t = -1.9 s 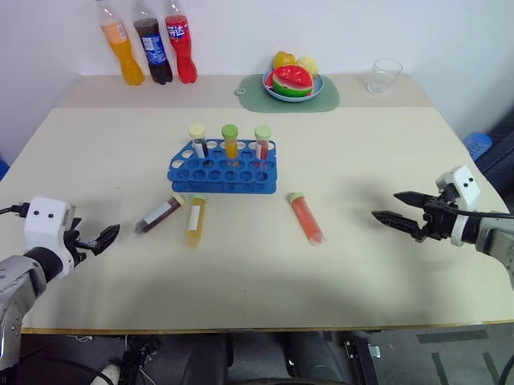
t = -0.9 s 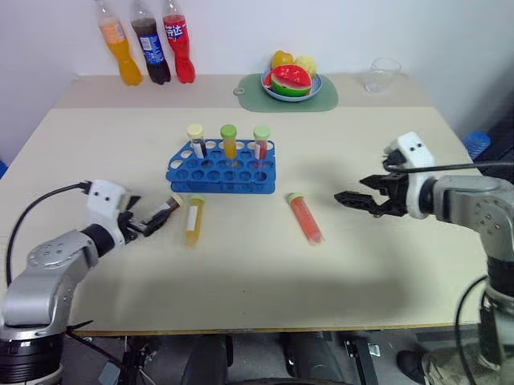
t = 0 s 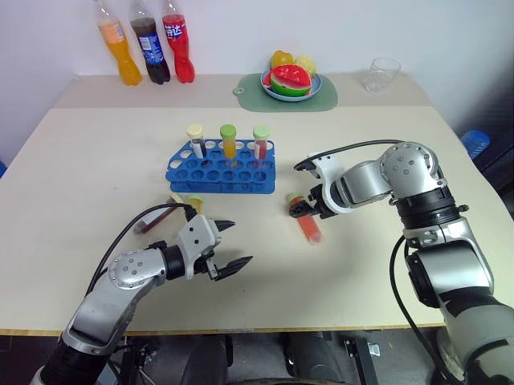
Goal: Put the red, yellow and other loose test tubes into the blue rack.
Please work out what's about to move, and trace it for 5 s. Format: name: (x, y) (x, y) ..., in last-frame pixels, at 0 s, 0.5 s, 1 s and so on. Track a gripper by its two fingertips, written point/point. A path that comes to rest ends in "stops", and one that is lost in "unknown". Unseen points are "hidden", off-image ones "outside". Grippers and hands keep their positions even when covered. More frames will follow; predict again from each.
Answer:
red test tube: (305, 218) (296, 207) (259, 166) (251, 154) (254, 155) (255, 157) (257, 165) (258, 171) (261, 171) (263, 171) (266, 171)
yellow test tube: (194, 221) (194, 221) (194, 221) (192, 221) (190, 221) (190, 221) (190, 221) (193, 221) (192, 220) (187, 204) (213, 148)
left gripper: (235, 223)/(253, 257) (221, 213)/(242, 243) (189, 201)/(215, 221) (178, 195)/(207, 212) (184, 195)/(212, 213) (184, 196)/(212, 213) (179, 198)/(206, 211) (183, 201)/(209, 213) (184, 209)/(203, 214) (183, 195)/(198, 199) (207, 137)/(222, 140)
right gripper: (308, 206)/(290, 213) (297, 195)/(283, 201) (262, 153)/(247, 159) (254, 140)/(238, 147) (258, 141)/(243, 148) (264, 143)/(248, 154) (276, 151)/(260, 176) (284, 175)/(271, 212) (275, 191)/(264, 230) (272, 197)/(261, 235) (272, 195)/(258, 230)

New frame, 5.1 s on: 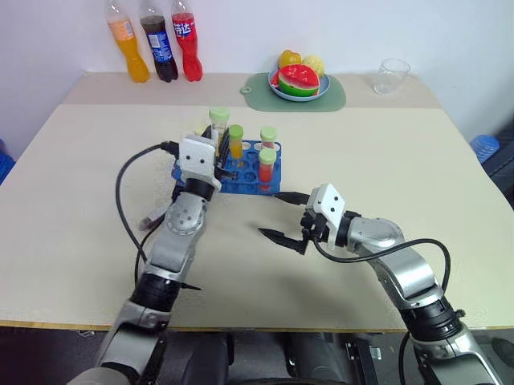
yellow test tube: (218, 136) (231, 148) (236, 151) (231, 159) (227, 168) (226, 168) (227, 168) (236, 167) stops
dark brown test tube: (164, 211) (164, 211) (164, 211) (161, 212) (158, 213) (157, 214) (156, 203) (177, 144) (183, 140) (202, 146) (198, 150)
left gripper: (211, 125)/(227, 128) (224, 137)/(241, 139) (229, 140)/(246, 142) (187, 142)/(212, 150) (137, 143)/(172, 160) (148, 182)/(168, 195) (154, 194)/(167, 203) (168, 136)/(188, 139) (175, 133)/(191, 132) (194, 139)/(211, 139) (190, 144)/(206, 143)

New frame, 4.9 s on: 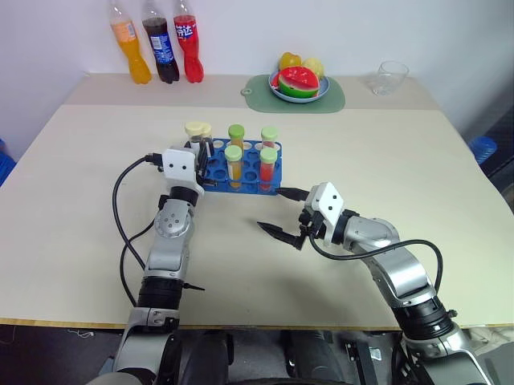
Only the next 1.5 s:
dark brown test tube: (197, 149) (202, 154) (198, 162) (200, 164)
left gripper: (189, 142)/(205, 141) (193, 150)/(210, 149) (163, 156)/(189, 163) (141, 180)/(167, 190)
right gripper: (275, 190)/(257, 222) (275, 191)/(257, 223) (306, 179)/(287, 209) (345, 172)/(324, 201)

